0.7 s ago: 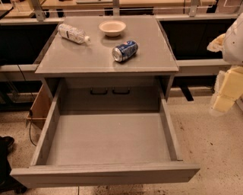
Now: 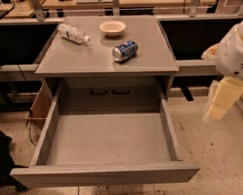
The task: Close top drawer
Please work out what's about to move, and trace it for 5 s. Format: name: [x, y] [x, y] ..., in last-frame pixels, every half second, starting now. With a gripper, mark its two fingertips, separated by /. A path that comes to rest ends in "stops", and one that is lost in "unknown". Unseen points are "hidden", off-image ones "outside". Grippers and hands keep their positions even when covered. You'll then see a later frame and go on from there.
grey top drawer: [107, 132] [107, 132] [107, 132] [107, 132] [107, 132] [107, 131] [107, 131] [107, 129] [108, 119] [108, 112] [108, 111]
robot gripper with yellow fingers: [202, 57]/[208, 119] [176, 90]/[184, 152] [162, 110]/[169, 172] [156, 120]/[161, 182] [153, 121]/[155, 181] [149, 125]/[151, 178] [145, 129]/[146, 176] [142, 136]/[142, 170] [140, 136]/[140, 154] [140, 132]/[139, 142] [139, 130]/[137, 139]

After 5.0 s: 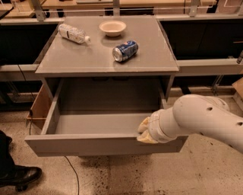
grey top drawer: [108, 111] [108, 110] [108, 110] [108, 110] [108, 110] [108, 104] [108, 98] [108, 93] [108, 88] [108, 84] [108, 80]
robot gripper with yellow fingers: [139, 130]/[137, 139] [140, 114]/[139, 136] [141, 122]/[140, 138] [141, 138]/[140, 143] [138, 144]/[137, 148] [137, 133]/[137, 137] [137, 123]/[136, 127] [135, 115]/[134, 118] [131, 110]/[130, 113] [128, 105]/[127, 108] [125, 100]/[125, 103]

